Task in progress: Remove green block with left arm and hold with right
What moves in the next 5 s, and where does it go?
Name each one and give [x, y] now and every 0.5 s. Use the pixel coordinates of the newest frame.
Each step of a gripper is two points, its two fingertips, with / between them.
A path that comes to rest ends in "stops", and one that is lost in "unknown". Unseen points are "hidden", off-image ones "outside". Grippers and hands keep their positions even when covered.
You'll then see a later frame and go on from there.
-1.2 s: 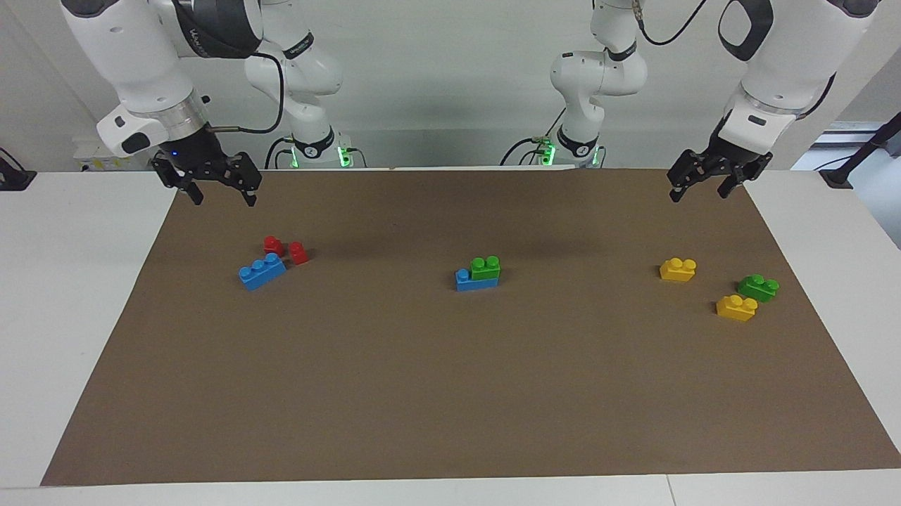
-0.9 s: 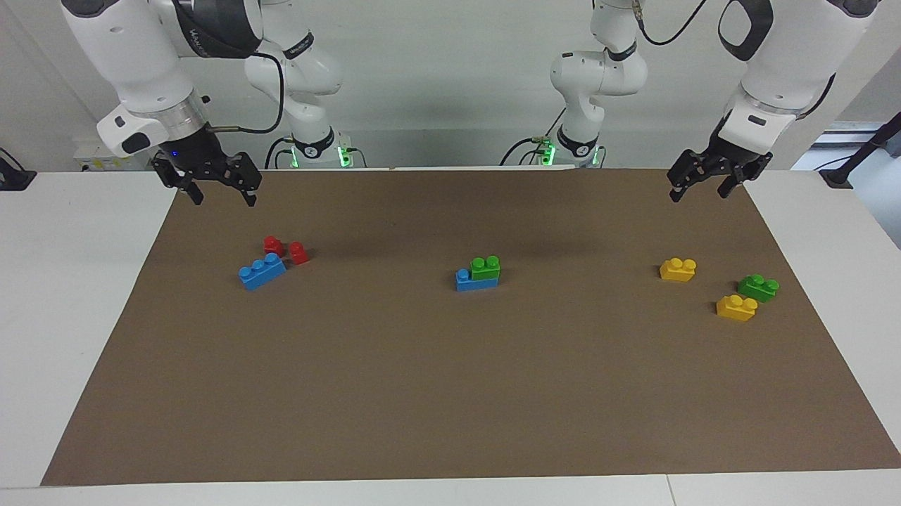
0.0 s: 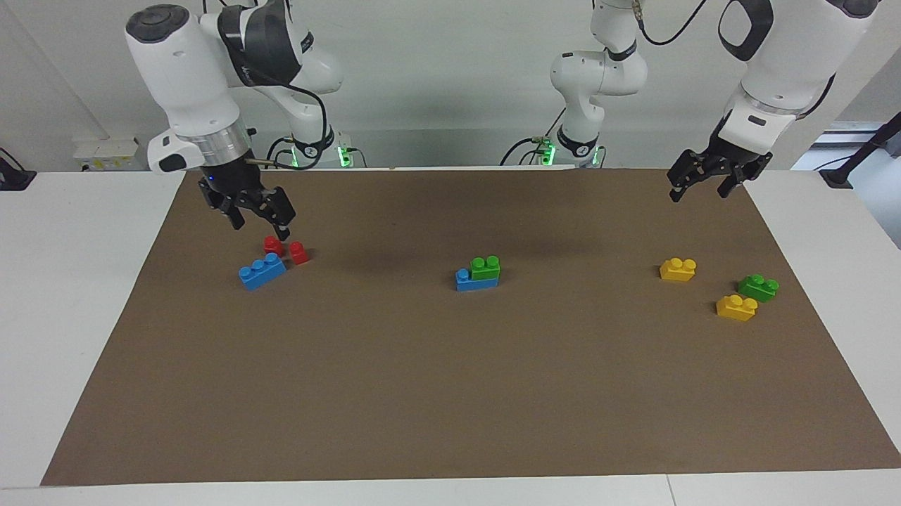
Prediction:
green block: [486, 267] [486, 267] [486, 267] [486, 267] [486, 267] [486, 267] [485, 270] [484, 270] [494, 261] [506, 250] [554, 253]
robot's left gripper: [677, 198]/[722, 193] [656, 208]/[688, 190] [588, 222]/[596, 193] [534, 241]/[527, 211] [511, 264]/[498, 235] [508, 272]/[494, 244] [500, 279]/[485, 252] [492, 280]/[483, 261] [489, 277]/[485, 267] [510, 257]/[505, 247] [573, 260]/[569, 249]
robot's right gripper: [241, 227]/[283, 237] [343, 237]/[361, 264] [408, 249]/[415, 280] [439, 258]/[444, 288] [455, 261]/[461, 291] [461, 269]/[466, 295] [464, 281]/[466, 292] [464, 282]/[466, 292] [464, 282]/[466, 293] [466, 283]/[468, 294] [453, 294]/[454, 305]

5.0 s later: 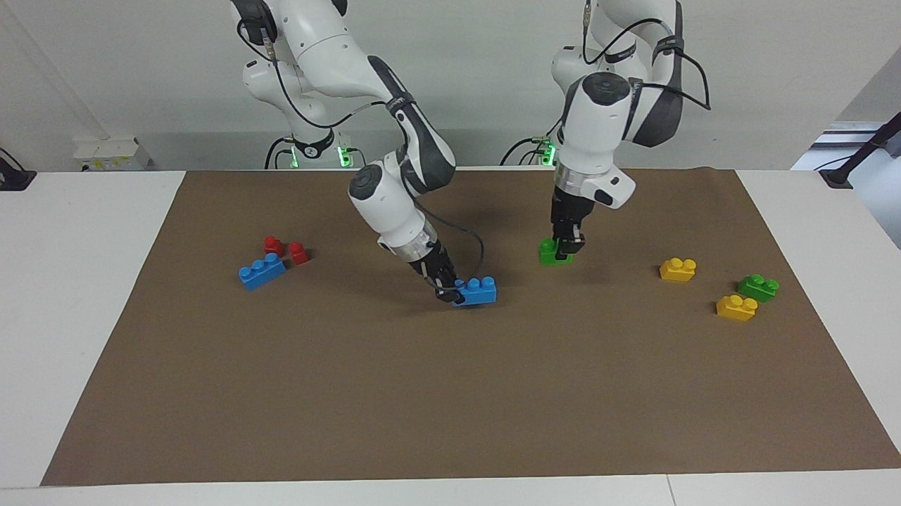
green block: [555, 253] [628, 257] [660, 262] [667, 284] [659, 303] [658, 314] stops
long blue block: [474, 291] [393, 306] [299, 306] [285, 302] stops
robot's left gripper: [574, 260]/[570, 249] [642, 265]/[640, 253] [672, 278]/[672, 266] [672, 298]/[673, 286] [663, 314]/[663, 302] [666, 323]/[666, 311] [668, 331]/[669, 306] [676, 328]/[680, 298] [693, 291]/[710, 265] [695, 237]/[733, 226] [678, 189]/[723, 186]
robot's right gripper: [452, 295]/[454, 306] [355, 309]/[357, 321] [275, 306]/[275, 318] [277, 303]/[277, 315] [279, 304]/[279, 315] [272, 293]/[272, 323] [245, 247]/[261, 274] [213, 202]/[254, 212] [180, 201]/[234, 201] [189, 201]/[242, 200] [192, 198]/[245, 198]

